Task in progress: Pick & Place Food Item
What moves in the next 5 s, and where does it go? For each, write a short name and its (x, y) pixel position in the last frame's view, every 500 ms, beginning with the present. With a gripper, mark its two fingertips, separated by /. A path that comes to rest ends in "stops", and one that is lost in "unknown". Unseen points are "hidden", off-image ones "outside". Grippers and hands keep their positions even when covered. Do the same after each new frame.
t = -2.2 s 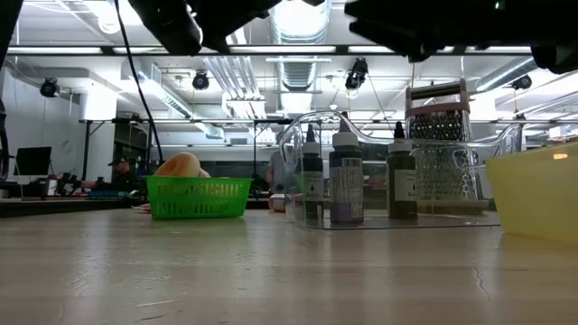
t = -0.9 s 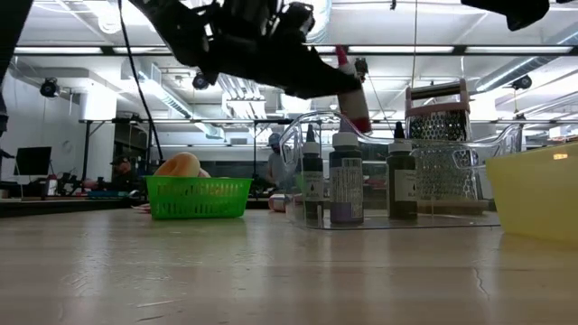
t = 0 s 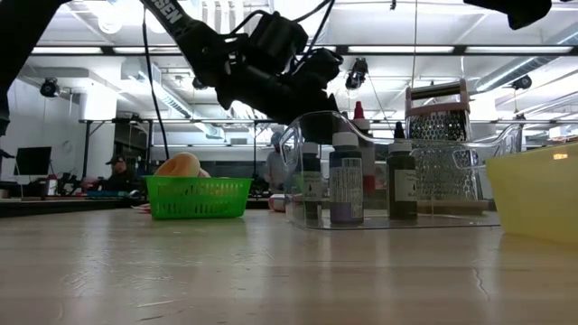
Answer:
red food coloring bottle: (363, 152) (360, 153) (360, 153) (360, 153) (361, 167) (362, 176) stops
robot's left gripper: (368, 145)/(369, 143) (364, 150)/(366, 148) (364, 151)/(365, 149) (364, 152)/(365, 149) (363, 158)/(367, 151) (363, 157)/(367, 151) (370, 134)/(371, 129) (348, 100)/(348, 97) (292, 117)/(290, 122) (280, 149)/(272, 158) (243, 155)/(249, 161)

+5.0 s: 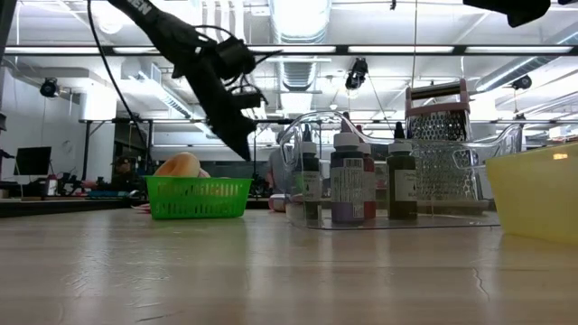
red snack bag: (172, 207) (172, 207) (172, 207) (173, 206) (176, 203) (190, 175) (215, 132) (254, 101) (293, 69) (366, 49) (490, 44)
robot's left gripper: (243, 155)/(249, 161) (203, 173)/(212, 178) (182, 188)/(192, 190) (170, 208)/(181, 208) (171, 216)/(179, 215) (188, 189)/(188, 189) (200, 133)/(200, 133) (239, 105)/(239, 105) (287, 97)/(287, 97) (344, 42)/(344, 42) (484, 22)/(484, 22)
robot's right gripper: outside outside/(465, 2) outside/(464, 2) outside/(465, 2) outside outside outside outside/(452, 8) (426, 27)/(436, 33) (420, 35)/(434, 39) (418, 42)/(433, 42)

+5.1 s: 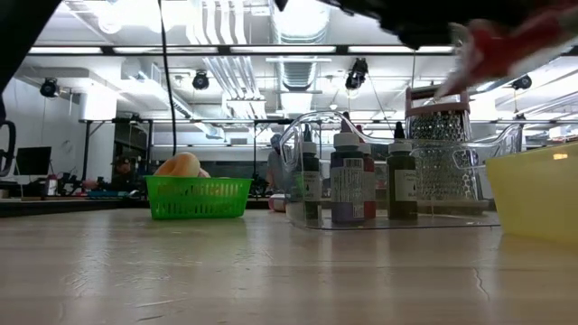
red snack bag: (515, 43) (561, 59) (564, 70) (518, 68) (424, 53) (348, 45) (350, 44) (350, 41) (355, 40) (359, 38) (360, 39)
robot's left gripper: (515, 10)/(515, 10) outside outside (520, 41)/(520, 41) (396, 40)/(396, 40) (327, 46)/(327, 46) (330, 44)/(330, 44) (333, 40)/(333, 40) (338, 36)/(338, 36) (343, 32)/(343, 32) (345, 31)/(345, 31)
robot's right gripper: (419, 42)/(434, 42) (422, 38)/(437, 38) (422, 37)/(437, 37) (422, 16)/(429, 18) (432, 3)/(436, 9) outside/(426, 5) (407, 7)/(405, 27) (378, 13)/(382, 31) (371, 11)/(376, 28) (371, 18)/(373, 21) (372, 19)/(372, 20)

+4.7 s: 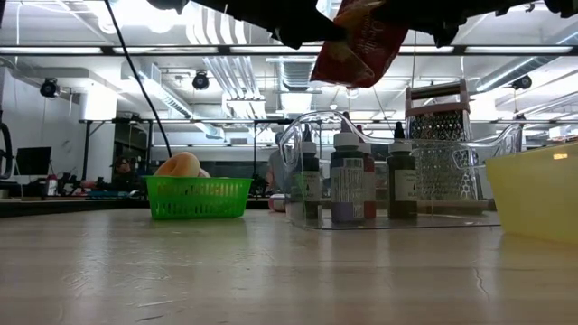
red snack bag: (361, 38) (359, 40) (371, 41) (438, 40) (506, 38) hidden hidden hidden hidden hidden hidden
robot's left gripper: (344, 31)/(344, 31) (344, 34)/(344, 34) (312, 3)/(314, 4) (261, 3)/outside (240, 24)/(236, 19) stops
robot's right gripper: (372, 19)/(372, 20) (372, 19)/(372, 20) (372, 21)/(372, 22) (389, 18)/(389, 19) (471, 3)/(470, 5) outside outside outside outside outside outside

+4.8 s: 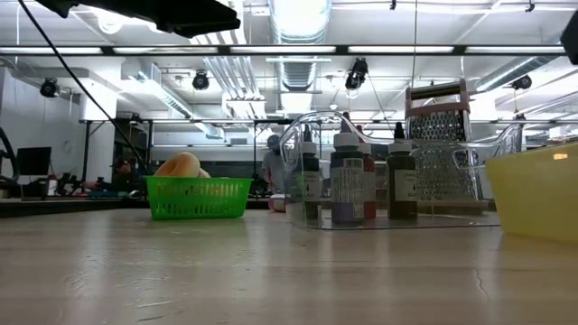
robot's left gripper: (241, 23)/(236, 16) (240, 23)/(236, 17) (240, 23)/(236, 17) (240, 26)/(235, 21) (257, 95)/(253, 100) (276, 140)/(270, 147) (283, 160)/(273, 167) (282, 170)/(269, 178) (285, 175)/(272, 182) (287, 195)/(273, 202) (279, 204)/(271, 208)
robot's right gripper: outside outside outside outside/(556, 114) outside/(439, 11) (437, 17)/(423, 25) (440, 27)/(424, 31) (441, 31)/(425, 35) (440, 28)/(425, 33) stops

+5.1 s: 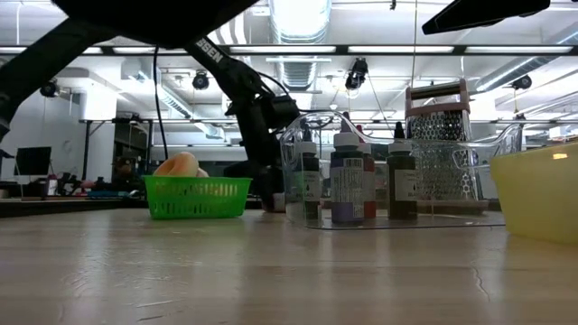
pink food coloring bottle: (289, 203) (298, 190) (316, 135) (312, 54) (288, 29) (282, 40) (291, 52) (299, 53) (301, 53) (301, 53) (301, 58)
robot's left gripper: (278, 205)/(272, 208) (283, 194)/(279, 196) (302, 149)/(301, 151) (318, 72)/(317, 70) (290, 40)/(289, 37) (277, 54)/(276, 52) (298, 70)/(298, 68) (301, 74)/(300, 71) stops
robot's right gripper: (437, 26)/(425, 32) (437, 27)/(425, 33) (438, 32)/(425, 37) (429, 12)/(418, 21) outside outside outside/(329, 6) (328, 8)/(323, 28) (317, 11)/(312, 32) (310, 17)/(305, 38) (301, 29)/(298, 45)

